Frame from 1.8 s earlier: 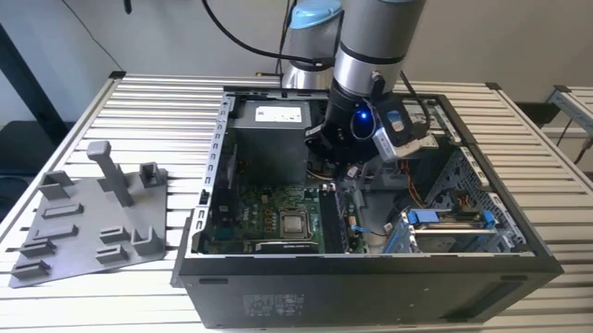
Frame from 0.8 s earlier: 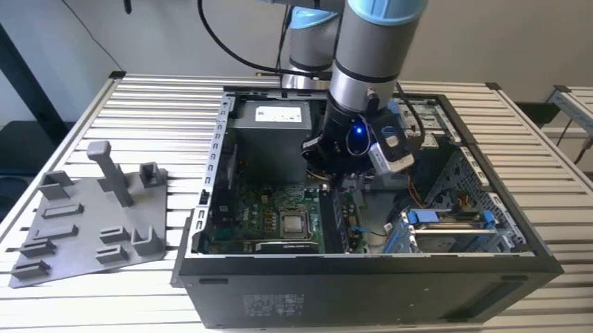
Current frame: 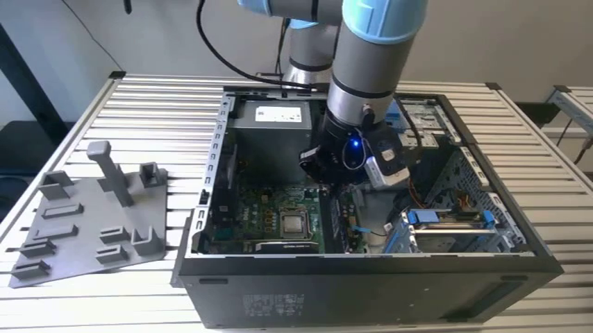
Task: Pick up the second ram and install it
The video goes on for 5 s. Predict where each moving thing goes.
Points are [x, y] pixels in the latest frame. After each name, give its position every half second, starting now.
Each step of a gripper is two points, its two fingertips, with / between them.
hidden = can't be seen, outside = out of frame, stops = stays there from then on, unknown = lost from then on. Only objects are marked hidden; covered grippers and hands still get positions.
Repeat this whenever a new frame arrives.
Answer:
gripper: [335, 194]/[332, 194] [333, 198]/[331, 198] [331, 202]/[329, 201] [330, 203]/[328, 202] [332, 203]/[330, 203] stops

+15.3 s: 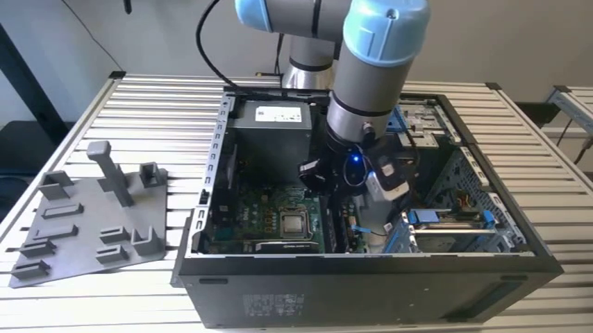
gripper: [336, 205]/[329, 205] [338, 197]/[330, 197] [340, 188]/[332, 188] stops

